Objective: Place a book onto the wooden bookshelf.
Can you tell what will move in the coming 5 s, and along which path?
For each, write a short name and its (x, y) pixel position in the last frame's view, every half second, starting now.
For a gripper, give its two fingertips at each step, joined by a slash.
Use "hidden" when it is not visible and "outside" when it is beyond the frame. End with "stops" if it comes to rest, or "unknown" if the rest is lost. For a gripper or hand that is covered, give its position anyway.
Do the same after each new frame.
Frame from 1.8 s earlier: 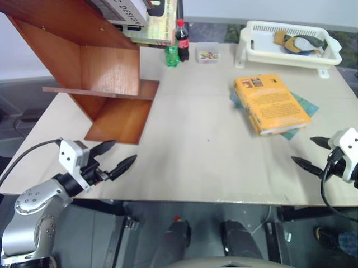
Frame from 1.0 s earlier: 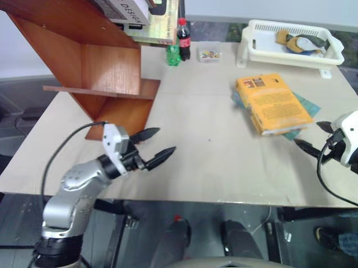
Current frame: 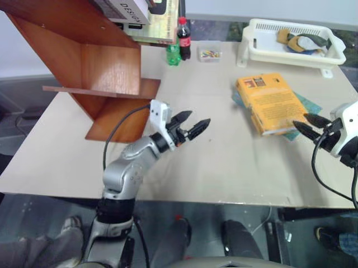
orange book: (271, 103) (271, 103) (271, 103) (272, 102) (272, 101) (271, 100) (270, 100) (270, 100) (264, 104) (260, 110) (259, 112)
teal book: (274, 106) (274, 106) (274, 106) (274, 105) (274, 103) (274, 103) (273, 103) (273, 103) (270, 109) (269, 116) (270, 118)
left gripper: (192, 111)/(210, 119) (191, 115)/(209, 126) (189, 120)/(207, 134) (193, 128)/(206, 151) (198, 140)/(204, 173) (192, 140)/(199, 173) (190, 139)/(198, 171) (190, 138)/(198, 170) (190, 137)/(198, 168) (188, 131)/(197, 157) (197, 117)/(200, 134)
right gripper: (293, 122)/(303, 114) (308, 123)/(316, 116) (324, 124)/(330, 118) (313, 131)/(320, 122) (293, 137)/(301, 124) (289, 139)/(299, 126) (284, 137)/(296, 125) (282, 134)/(294, 123) (268, 140)/(279, 130) (251, 161)/(262, 149) (247, 169)/(261, 152)

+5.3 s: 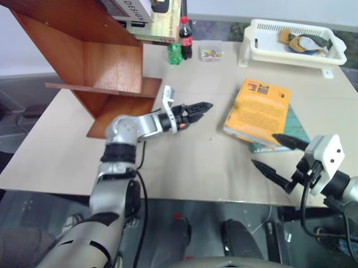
orange book: (259, 112) (260, 112) (262, 113) (270, 119) (273, 119) (266, 116) (256, 104) (241, 72) (210, 70) (118, 78) (84, 85)
teal book: (270, 118) (270, 118) (270, 118) (270, 118) (270, 118) (270, 118) (270, 118) (270, 118) (269, 118) (266, 117) (261, 117)
left gripper: (213, 105)/(204, 115) (229, 110)/(220, 120) (242, 116)/(234, 126) (255, 123)/(246, 138) (252, 118)/(240, 132) (248, 119)/(240, 127) (234, 110)/(228, 113) (211, 89)/(204, 78) (179, 76)/(178, 60) (92, 82)/(89, 65) (59, 95)/(49, 70)
right gripper: (251, 159)/(272, 135) (258, 154)/(286, 131) (265, 154)/(296, 133) (264, 148)/(296, 125) (264, 146)/(296, 123) (269, 149)/(301, 127) (271, 149)/(304, 127) (274, 141)/(303, 118) (267, 132)/(290, 106) (259, 119)/(276, 85) (251, 130)/(263, 94)

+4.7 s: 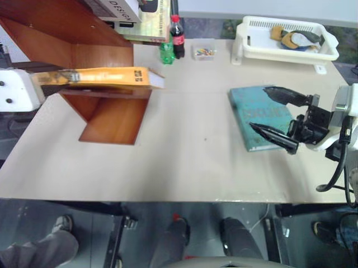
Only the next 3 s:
orange book: (95, 80) (77, 89) (74, 91) (89, 86) (92, 85) (84, 88) (79, 89)
left gripper: (69, 85)/(65, 69) (52, 101)/(38, 70) outside (172, 98)/(167, 104) (168, 105)/(169, 112) (161, 117)/(172, 125) (144, 128)/(164, 138)
right gripper: (249, 123)/(263, 89) (253, 134)/(264, 98) (255, 136)/(262, 103) (257, 137)/(265, 104) (257, 140)/(267, 108) (254, 144)/(266, 114) (258, 150)/(271, 125)

